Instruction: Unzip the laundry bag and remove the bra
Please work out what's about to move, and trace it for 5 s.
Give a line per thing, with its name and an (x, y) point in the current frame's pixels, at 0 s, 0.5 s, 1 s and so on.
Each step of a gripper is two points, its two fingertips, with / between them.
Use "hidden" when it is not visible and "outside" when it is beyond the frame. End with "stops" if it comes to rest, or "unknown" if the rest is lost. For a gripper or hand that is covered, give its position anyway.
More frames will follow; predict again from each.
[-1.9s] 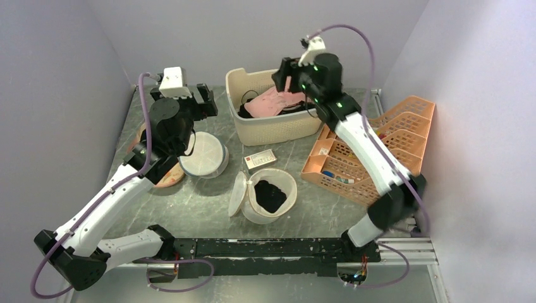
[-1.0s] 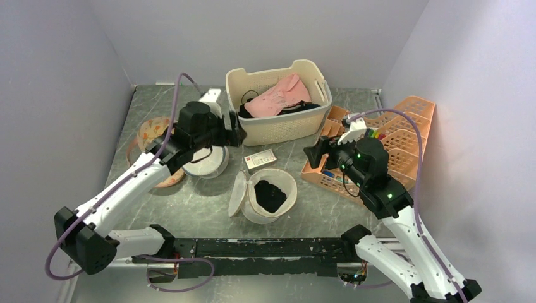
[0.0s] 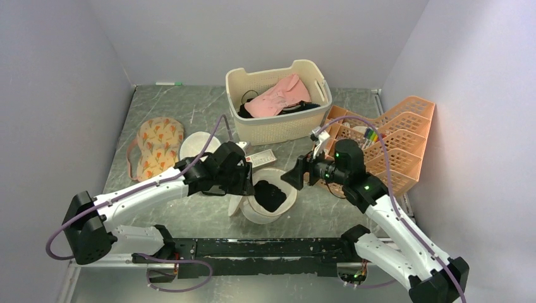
black bra: (270, 196) (266, 193) (266, 193) (266, 195) (266, 196) (265, 196) (268, 197) (267, 199) (267, 199) (271, 186) (274, 162)
robot's left gripper: (245, 191)/(255, 193) (249, 190)/(249, 190) (254, 180)/(254, 180) (252, 188)/(252, 188) stops
robot's right gripper: (281, 177)/(294, 167) (259, 202)/(266, 195) (260, 204)/(266, 201) (260, 193)/(273, 191) (258, 191)/(273, 189) (258, 184)/(267, 182) (260, 184)/(260, 184) (261, 188)/(262, 188) (255, 189)/(255, 189) (257, 163)/(258, 163) (271, 133)/(272, 132)

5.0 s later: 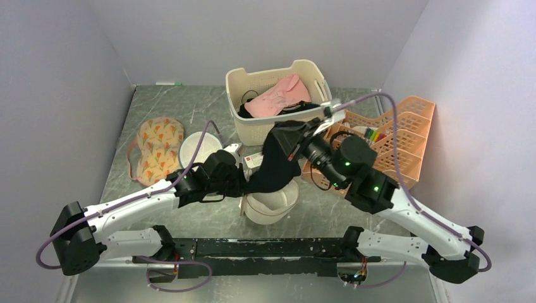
black bra: (275, 160) (272, 112) (252, 89) (253, 98) (271, 100) (281, 103) stops
robot's left gripper: (250, 190)/(250, 190) (252, 189)/(252, 189) (250, 187)/(250, 187) (248, 186)/(248, 186) (250, 186)/(250, 186) (255, 183)/(255, 183) (253, 181)/(261, 182) (244, 181)/(264, 185) (235, 188)/(254, 188) (232, 199)/(248, 190) (240, 213)/(248, 195)
robot's right gripper: (274, 128)/(275, 128) (284, 71)/(285, 70) (257, 61)/(258, 61) (256, 76)/(257, 77) (296, 92)/(297, 92) (285, 82)/(304, 81) (283, 117)/(304, 113) (281, 171)/(301, 165) (296, 187)/(309, 188) (311, 186)/(313, 187) (307, 184)/(309, 184)

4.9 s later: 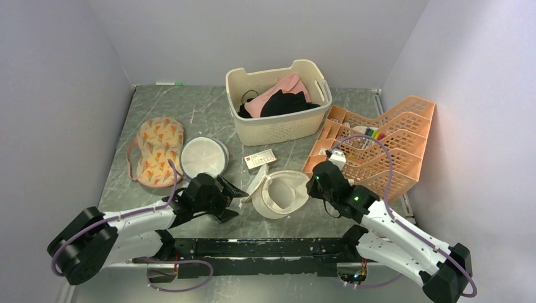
white mesh laundry bag: (278, 193) (278, 195) (273, 187) (263, 172) (258, 171) (256, 171) (256, 176) (244, 177) (240, 189) (237, 199) (239, 199)
robot's left gripper: (237, 213)/(247, 194) (249, 203)/(250, 196) (247, 178)/(247, 178) (224, 148)/(224, 148) (228, 147)/(228, 147) (233, 146)/(233, 146) (238, 152)/(238, 152) (229, 148)/(247, 166) (219, 165)/(240, 170) (221, 170)/(242, 172) (216, 176)/(236, 176)
robot's right gripper: (307, 184)/(310, 184) (307, 183)/(309, 183) (308, 182)/(309, 182) (293, 184)/(295, 184) (280, 172)/(295, 170) (258, 128)/(277, 136) (244, 130)/(250, 135) (259, 161)/(260, 161) (251, 186)/(252, 186) (247, 196)/(248, 196) (254, 200)/(256, 200)

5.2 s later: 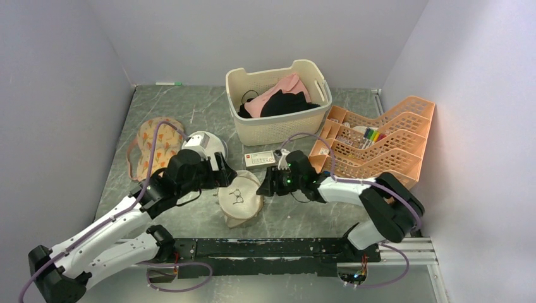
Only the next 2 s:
robot's left gripper: (215, 173)/(235, 172) (199, 154)/(218, 149) (165, 85)/(190, 91) (146, 74)/(173, 82) (154, 81)/(179, 87)
robot's right gripper: (257, 192)/(265, 191) (274, 177)/(290, 175) (306, 126)/(334, 122) (354, 112)/(389, 105) (353, 114)/(389, 108)

